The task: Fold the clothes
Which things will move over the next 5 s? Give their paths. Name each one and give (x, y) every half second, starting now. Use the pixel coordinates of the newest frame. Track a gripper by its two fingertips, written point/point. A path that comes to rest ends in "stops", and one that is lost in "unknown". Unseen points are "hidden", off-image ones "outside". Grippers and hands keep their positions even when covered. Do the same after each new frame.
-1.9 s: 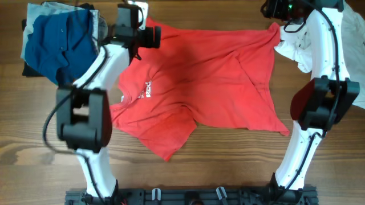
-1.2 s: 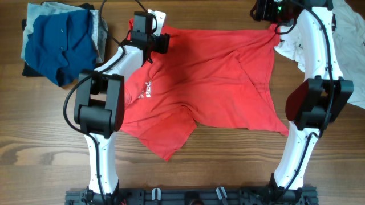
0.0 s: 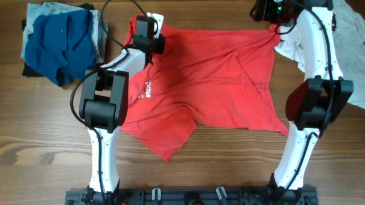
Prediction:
robot's left gripper: (153, 36)/(158, 37) (155, 34)/(157, 35) (157, 31)/(157, 31) (168, 16)/(169, 16) outside (146, 12)/(170, 16) (134, 20)/(160, 24) (107, 60)/(140, 51) (125, 120)/(152, 108) (136, 143)/(153, 131) (134, 146)/(147, 134)
robot's right gripper: (250, 14)/(270, 17) (250, 14)/(270, 17) (250, 14)/(270, 18) (250, 15)/(270, 19) (249, 17)/(269, 21) (246, 18)/(265, 21) (248, 26)/(267, 30) (262, 36)/(288, 41) (244, 45)/(269, 50) (241, 49)/(265, 54) (241, 48)/(265, 53)

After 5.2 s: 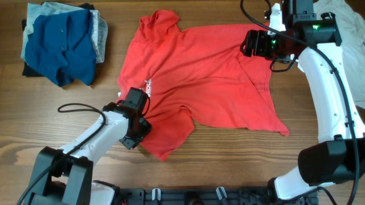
red t-shirt: (195, 80) (192, 84) (190, 88) stops
robot's left gripper: (135, 140)/(141, 134) (115, 145)/(115, 144) (98, 147)/(112, 123) (94, 119)/(110, 96) (105, 115)/(125, 95) (120, 91)/(145, 82) (104, 75)/(127, 72) (108, 74)/(127, 74) (117, 75)/(124, 75) (104, 54)/(110, 54) (94, 57)/(117, 56)
robot's right gripper: (241, 48)/(265, 53) (241, 47)/(265, 51) (241, 48)/(265, 52) (267, 78)/(296, 89) (253, 111)/(278, 126) (245, 120)/(268, 135) (244, 117)/(267, 131) stops

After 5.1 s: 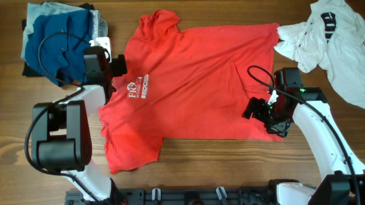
robot's left gripper: (97, 57)/(120, 56) (111, 64)/(118, 64) (106, 46)/(106, 46) (88, 48)/(114, 45) (94, 88)/(120, 74) (109, 149)/(126, 125) (122, 182)/(132, 156) (131, 158)/(133, 152) (131, 153)/(131, 153) stops
robot's right gripper: (244, 115)/(267, 128) (244, 115)/(267, 127) (243, 114)/(266, 127) (244, 113)/(266, 125) (255, 109)/(278, 128) (254, 109)/(276, 128) (253, 110)/(275, 129) (254, 110)/(274, 127) (250, 133)/(265, 149) (253, 130)/(266, 146) (259, 126)/(271, 140)

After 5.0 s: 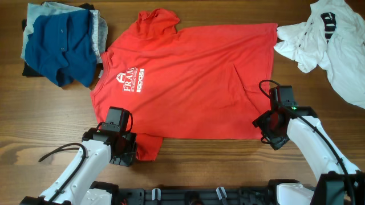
red t-shirt: (185, 84) (185, 84) (186, 85) (188, 86) (190, 86) (193, 83) (195, 79) stops
robot's left gripper: (132, 151)/(132, 151) (132, 151)/(132, 151) (132, 151)/(132, 151) (116, 133)/(116, 133) (104, 129)/(104, 129) (99, 119)/(99, 119) (110, 92)/(110, 92) (117, 81)/(117, 81) (110, 89)/(125, 67) (114, 46)/(141, 36) (133, 11)/(157, 5)
robot's right gripper: (259, 126)/(271, 140) (258, 127)/(265, 134) (260, 131)/(260, 131) (264, 137)/(264, 137) (270, 138)/(271, 138) (277, 127)/(277, 127) (268, 103)/(268, 103) (262, 95)/(262, 95) (250, 89)/(273, 102) (252, 58)/(279, 66) (254, 48)/(282, 56)

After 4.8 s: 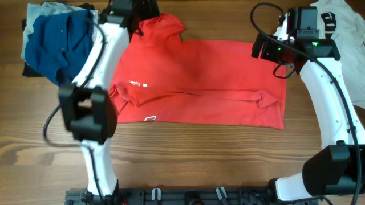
robot's left gripper: (128, 8)/(154, 2) (143, 20)/(157, 13) (144, 27)/(158, 16) (147, 27)/(156, 20) (142, 23)/(150, 16) (142, 19)/(150, 13) (145, 23)/(149, 19) (147, 20)/(147, 20) (141, 13)/(141, 13) (118, 20)/(118, 20) (116, 21)/(116, 21)
robot's right gripper: (254, 47)/(282, 54) (254, 51)/(281, 59) (253, 55)/(281, 62) (253, 55)/(281, 63) (253, 56)/(281, 63) (253, 55)/(281, 62) (253, 55)/(281, 62) (254, 52)/(281, 59) (255, 43)/(282, 50) (265, 41)/(288, 47) (262, 44)/(279, 47)

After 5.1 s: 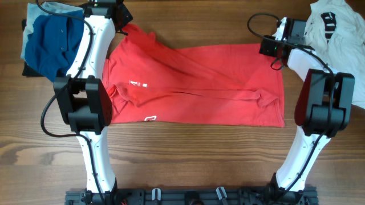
red t-shirt: (190, 81) (190, 81) (190, 81) (189, 86) (188, 90) (187, 94) stops
robot's left gripper: (116, 21)/(116, 21) (116, 21)/(116, 21) (116, 21)/(116, 21) (115, 25)/(115, 25) (112, 55)/(112, 55) (113, 81)/(113, 81) (113, 97)/(114, 97) (92, 99)/(118, 90) (92, 69)/(115, 54) (90, 66)/(114, 50) (88, 67)/(112, 52)
robot's right gripper: (262, 43)/(278, 46) (267, 42)/(274, 43) (272, 45)/(272, 45) (281, 39)/(281, 39) (286, 66)/(286, 66) (284, 73)/(284, 73) (285, 74)/(285, 74) (274, 72)/(295, 80) (267, 89)/(286, 94) (268, 91)/(285, 95) (274, 97)/(275, 97)

